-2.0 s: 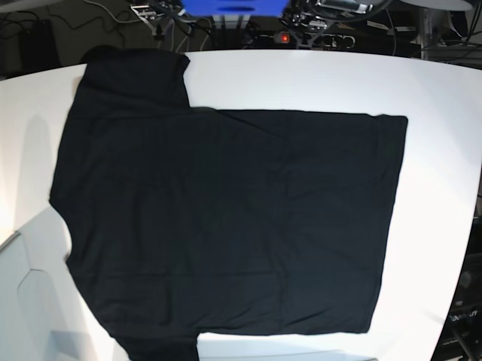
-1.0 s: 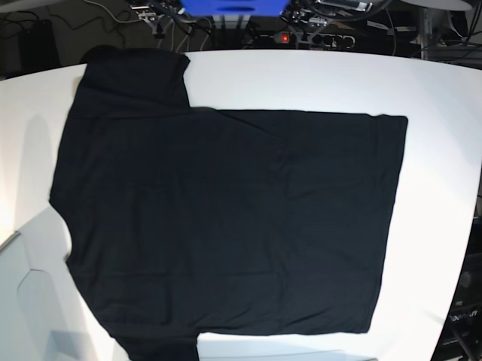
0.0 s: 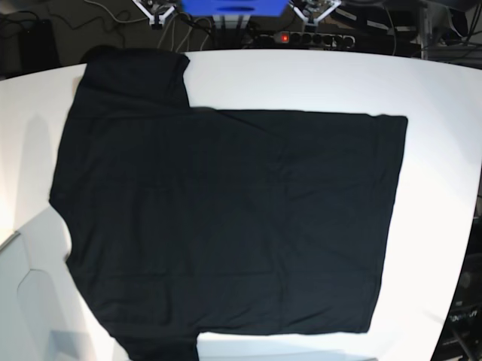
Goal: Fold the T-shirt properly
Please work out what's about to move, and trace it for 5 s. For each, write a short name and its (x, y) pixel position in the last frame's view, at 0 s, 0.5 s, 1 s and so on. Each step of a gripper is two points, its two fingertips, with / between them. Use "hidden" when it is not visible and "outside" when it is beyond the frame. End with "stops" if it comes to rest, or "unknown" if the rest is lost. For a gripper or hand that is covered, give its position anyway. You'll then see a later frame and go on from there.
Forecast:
robot's left gripper: (306, 3)/(305, 3) (322, 4)/(322, 4) (351, 31)/(343, 30) (379, 69)/(357, 66) (417, 114)/(387, 119) (412, 122)/(387, 130) (411, 116)/(386, 124) (402, 119)/(392, 123) (396, 121)/(395, 121) stops
robot's right gripper: (166, 3)/(166, 3) (148, 2)/(147, 2) (125, 23)/(124, 23) (106, 49)/(97, 50) (103, 65)/(78, 66) (94, 70)/(70, 69) (94, 68)/(70, 68) (92, 72)/(68, 71) (95, 78)/(68, 76) (103, 74)/(75, 70) (116, 79)/(87, 78)

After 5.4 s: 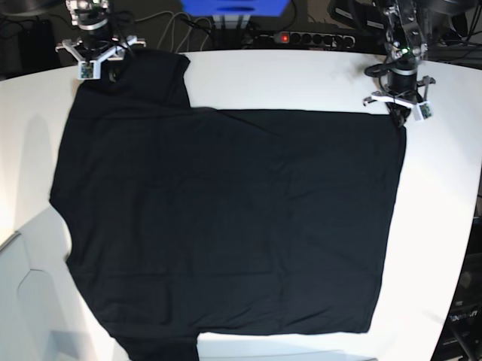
black T-shirt: (216, 212) (217, 212) (218, 212) (223, 226) (225, 243) (227, 248) (226, 250) stops
robot's left gripper: (396, 121)/(395, 121) (397, 117)/(396, 118) (401, 127)/(400, 127) (412, 146)/(411, 146) (415, 184)/(414, 185) (415, 204)/(414, 204) (413, 201)/(412, 201) (408, 206)/(407, 206) (394, 215)/(393, 215) (398, 220)/(395, 222) (402, 237)/(400, 239)
robot's right gripper: (120, 77)/(106, 77) (95, 86)/(94, 86) (94, 105)/(93, 105) (91, 141)/(90, 141) (92, 190)/(90, 190) (107, 225)/(105, 225) (121, 248)/(120, 248) stops

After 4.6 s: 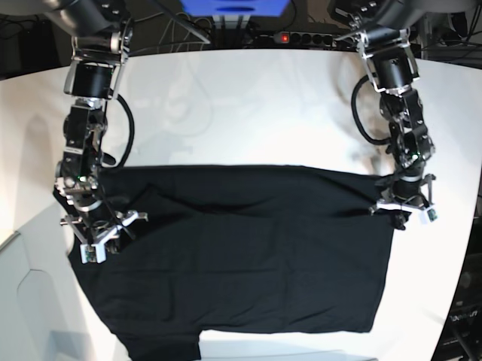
black T-shirt: (224, 251) (224, 253) (224, 254) (224, 255) (224, 256) (224, 256) (224, 256) (225, 255) (225, 255) (224, 253) (223, 238)
robot's left gripper: (399, 223)/(396, 225) (402, 238)/(400, 240) (395, 237)/(393, 239) (394, 229)/(392, 230) (394, 229)/(391, 231) (410, 222)/(380, 241) (408, 201)/(377, 219) (397, 198)/(387, 205) (391, 200)/(390, 201) (392, 193)/(391, 193) (393, 172)/(391, 172)
robot's right gripper: (120, 252)/(119, 252) (120, 252)/(119, 252) (119, 257)/(118, 257) (107, 257)/(106, 257) (111, 260)/(109, 260) (124, 269)/(97, 268) (121, 230)/(92, 232) (85, 216)/(60, 213) (78, 201)/(54, 197) (76, 190)/(64, 188) (70, 176)/(66, 176)

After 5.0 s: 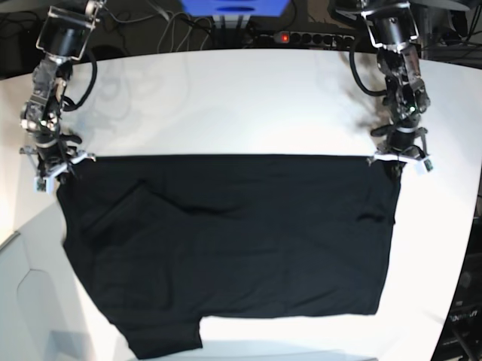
black T-shirt: (223, 238) (226, 199) (232, 170) (232, 161) (230, 156) stops
robot's left gripper: (393, 172)/(391, 172) (406, 115)/(405, 116) (415, 92)/(414, 93) (412, 83)/(411, 84) (411, 83)/(410, 84) (416, 81)/(406, 88) (424, 91)/(404, 104) (462, 129)/(438, 150) (457, 179)/(428, 195) (456, 192)/(430, 211) (433, 209)/(406, 223)
robot's right gripper: (70, 176)/(66, 176) (69, 136)/(66, 136) (82, 98)/(79, 98) (80, 95)/(77, 95) (76, 90)/(73, 90) (78, 90)/(56, 90) (64, 126)/(40, 123) (107, 207)/(81, 211) (114, 258)/(92, 257) (113, 248)/(92, 246) (114, 240)/(105, 240)

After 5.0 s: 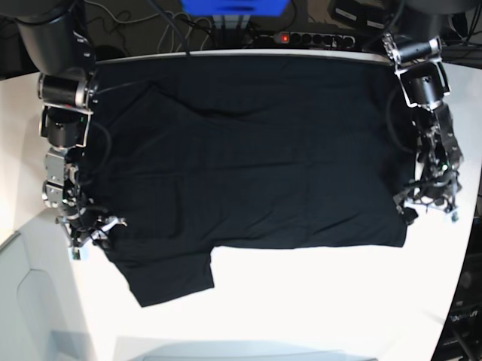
black T-shirt: (230, 156) (230, 156) (230, 157) (231, 158) (232, 155) (233, 152) (233, 143) (233, 135) stops
robot's left gripper: (433, 209)/(406, 223) (418, 230)/(388, 239) (411, 224)/(381, 232) (396, 228)/(395, 229) (396, 227)/(395, 227) (398, 226)/(396, 226) (405, 211)/(404, 212) (403, 186)/(402, 186) (412, 175)/(393, 181) (434, 180)/(414, 188) (427, 183)/(409, 192)
robot's right gripper: (114, 240)/(105, 240) (118, 241)/(117, 241) (119, 241)/(117, 241) (119, 241)/(117, 241) (120, 235)/(118, 235) (104, 245)/(102, 245) (99, 225)/(97, 225) (97, 197)/(95, 197) (105, 189)/(90, 191) (106, 208)/(89, 210) (106, 211)/(89, 213)

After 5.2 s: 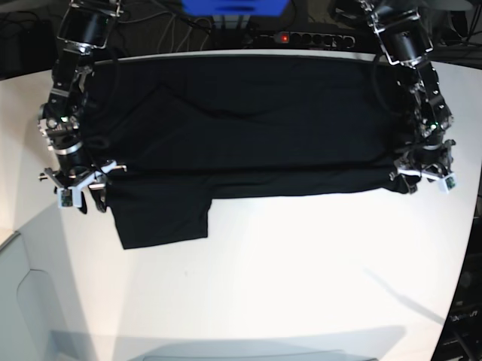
robot's left gripper: (426, 184)/(409, 193) (417, 186)/(410, 190) (413, 199)/(412, 199) (415, 206)/(414, 206) (414, 205)/(414, 206) (415, 206)/(414, 207) (417, 203)/(410, 206) (422, 203)/(411, 207) (419, 194)/(402, 202) (409, 203)/(408, 204) (419, 215)/(418, 215)
robot's right gripper: (106, 212)/(89, 213) (104, 224)/(88, 225) (130, 238)/(108, 240) (130, 249)/(108, 249) (132, 244)/(113, 243) (130, 257)/(130, 257) (131, 254)/(130, 254) (131, 254)/(130, 254) (131, 254)/(130, 254) (130, 254)/(130, 254) (129, 269)/(128, 269)

